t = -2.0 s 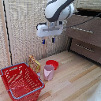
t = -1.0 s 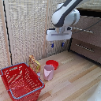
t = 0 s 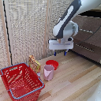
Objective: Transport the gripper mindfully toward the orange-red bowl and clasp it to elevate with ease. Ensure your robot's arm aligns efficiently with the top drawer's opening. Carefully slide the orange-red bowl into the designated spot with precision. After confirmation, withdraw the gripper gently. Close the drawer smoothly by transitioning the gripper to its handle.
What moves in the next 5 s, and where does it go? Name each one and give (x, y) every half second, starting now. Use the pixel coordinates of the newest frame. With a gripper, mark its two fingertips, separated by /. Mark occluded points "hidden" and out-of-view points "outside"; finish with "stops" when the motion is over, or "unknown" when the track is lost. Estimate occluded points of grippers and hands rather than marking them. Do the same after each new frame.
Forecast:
orange-red bowl: (52, 65) (52, 65) (52, 65) (52, 65) (53, 65) (53, 63) (53, 59) (55, 50) (56, 40) (59, 27) (61, 14)
gripper: (65, 54)/(56, 55) (64, 59)/(56, 59) (64, 64)/(56, 63) (64, 66)/(55, 66) (61, 66)/(58, 66) (59, 65)/(59, 65) (60, 60)/(60, 60) (62, 51)/(62, 51) (63, 41)/(63, 41) (65, 30)/(65, 29) (67, 17)/(67, 17)

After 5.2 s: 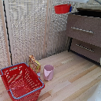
orange-red bowl: (62, 9) (70, 2) (79, 0) (88, 1) (93, 5) (92, 8) (91, 12) hidden hidden hidden hidden
gripper: (69, 12)/(69, 12) (76, 4)/(76, 4) (86, 2)/(86, 2) (95, 3)/(95, 3) (99, 6)/(99, 6) (99, 9)/(99, 9) (99, 11)/(98, 11) outside/(95, 4) outside/(92, 1) outside/(91, 2) outside/(90, 2)

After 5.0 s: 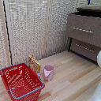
gripper: outside/(90, 2) outside/(90, 3) outside/(89, 4) outside/(86, 7) (94, 5)/(82, 13) (89, 10)/(79, 19) (86, 14)/(78, 24) (79, 20)/(74, 29) (74, 22)/(70, 32) (75, 27)/(72, 36) (81, 26)/(78, 35)

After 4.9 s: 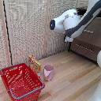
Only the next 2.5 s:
brown drawer with metal handle: (84, 29) (86, 28) (86, 27) (89, 26) (93, 25) (95, 24)
gripper: (80, 26)/(77, 35) (82, 27)/(79, 34) (82, 28)/(81, 30) (85, 25)/(85, 27) (89, 25)/(89, 26) (91, 24)/(91, 26)

